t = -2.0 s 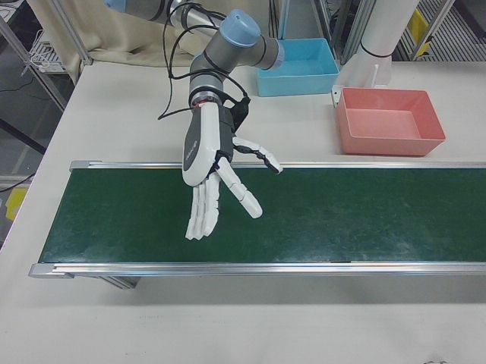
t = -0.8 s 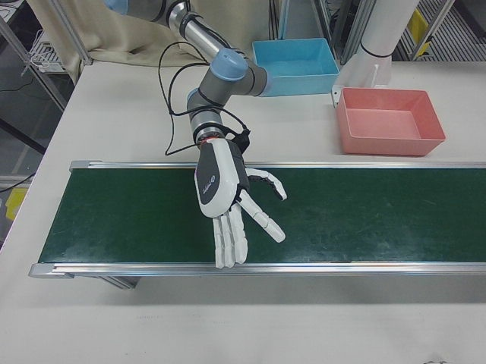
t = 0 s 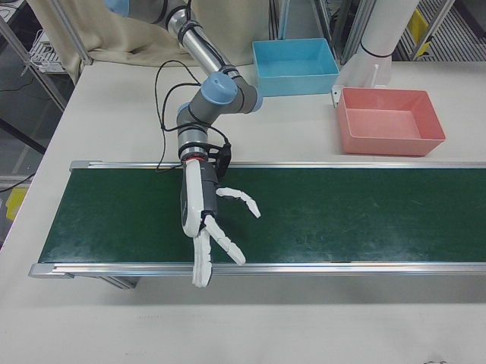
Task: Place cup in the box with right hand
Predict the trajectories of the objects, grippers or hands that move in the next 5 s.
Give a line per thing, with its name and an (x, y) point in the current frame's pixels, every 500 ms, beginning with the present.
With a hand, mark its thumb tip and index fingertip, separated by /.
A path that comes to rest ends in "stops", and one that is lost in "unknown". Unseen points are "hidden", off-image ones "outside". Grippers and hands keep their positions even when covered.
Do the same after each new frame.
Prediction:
five-fingered robot hand: (259, 216)/(242, 263) (279, 221)/(266, 271) (298, 225)/(290, 278) (294, 221)/(286, 273) (295, 208)/(288, 257) (302, 189)/(297, 235) (306, 178)/(302, 224) (308, 172)/(305, 216) (308, 176)/(305, 219) (308, 180)/(305, 221) (301, 182)/(297, 223)

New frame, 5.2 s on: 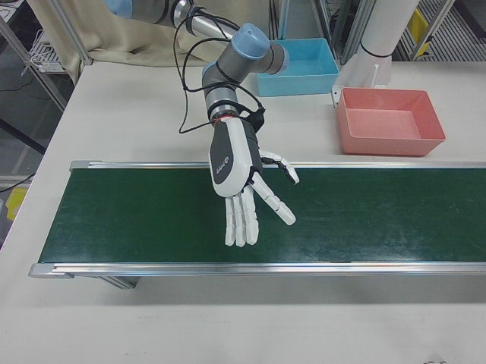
five-fingered robot hand: (297, 182)/(292, 223) (296, 181)/(291, 222) (295, 181)/(289, 221) (294, 182)/(289, 222) (293, 183)/(288, 223) (292, 184)/(286, 223) (291, 184)/(284, 223) (290, 184)/(282, 224) (289, 185)/(281, 224) stops

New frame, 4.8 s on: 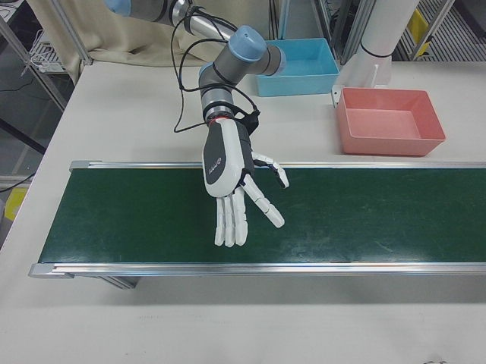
five-fingered robot hand: (287, 187)/(281, 225) (286, 187)/(281, 226) (286, 188)/(281, 226) (286, 189)/(281, 227) (285, 190)/(280, 227) (285, 190)/(280, 227) (285, 190)/(280, 227) (287, 185)/(277, 227) (289, 179)/(274, 225) (291, 172)/(270, 224) (292, 170)/(271, 221)

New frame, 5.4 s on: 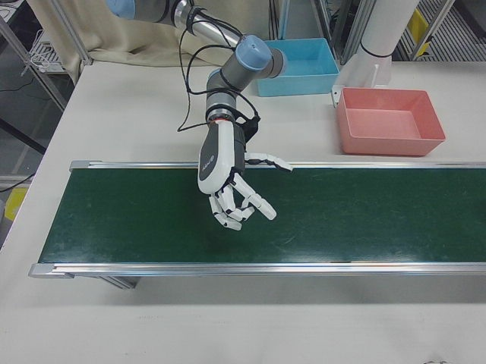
blue plastic cup: hidden hidden hidden (483, 200) (479, 198) (474, 197) (466, 196) (460, 196) (452, 196) (441, 196) (430, 196)
five-fingered robot hand: (292, 170)/(273, 218) (291, 171)/(269, 218) (291, 173)/(265, 219) (290, 173)/(262, 219) (288, 171)/(260, 217) (285, 169)/(258, 215) (282, 170)/(252, 215) (281, 168)/(250, 215) (284, 168)/(257, 215) (294, 175)/(280, 216) (303, 181)/(302, 218)

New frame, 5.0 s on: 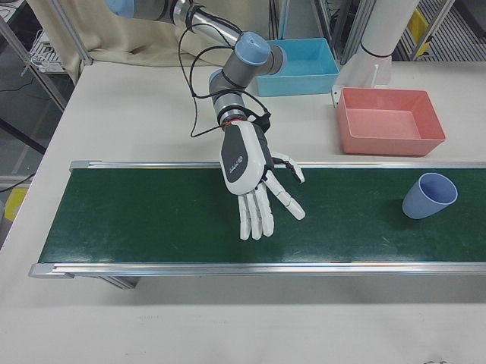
blue plastic cup: (430, 196) (420, 196) (411, 196) (401, 196) (392, 196) (382, 196) (370, 196) (359, 196) (348, 196) (341, 196) (337, 196)
five-fingered robot hand: (303, 181)/(302, 218) (303, 184)/(299, 223) (303, 186)/(295, 228) (303, 188)/(292, 233) (316, 182)/(309, 226) (329, 175)/(326, 218) (324, 182)/(318, 227) (327, 179)/(318, 230) (332, 173)/(321, 231) (338, 171)/(328, 230) (345, 171)/(338, 227)

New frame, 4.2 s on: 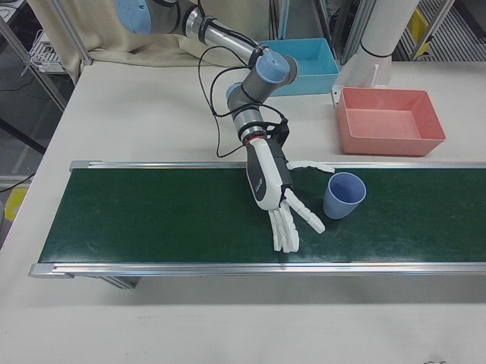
blue plastic cup: (344, 196) (340, 196) (335, 196) (330, 195) (330, 194) (335, 189) (374, 157) (413, 125) (431, 108) (434, 102) (437, 95)
five-fingered robot hand: (334, 171)/(322, 231) (341, 171)/(331, 229) (347, 171)/(341, 227) (350, 173)/(347, 225) (348, 178)/(352, 217) (351, 179)/(363, 205) (383, 142)/(411, 166) (416, 106)/(459, 126) (432, 88)/(479, 105) (436, 83)/(480, 98) (440, 79)/(480, 90)

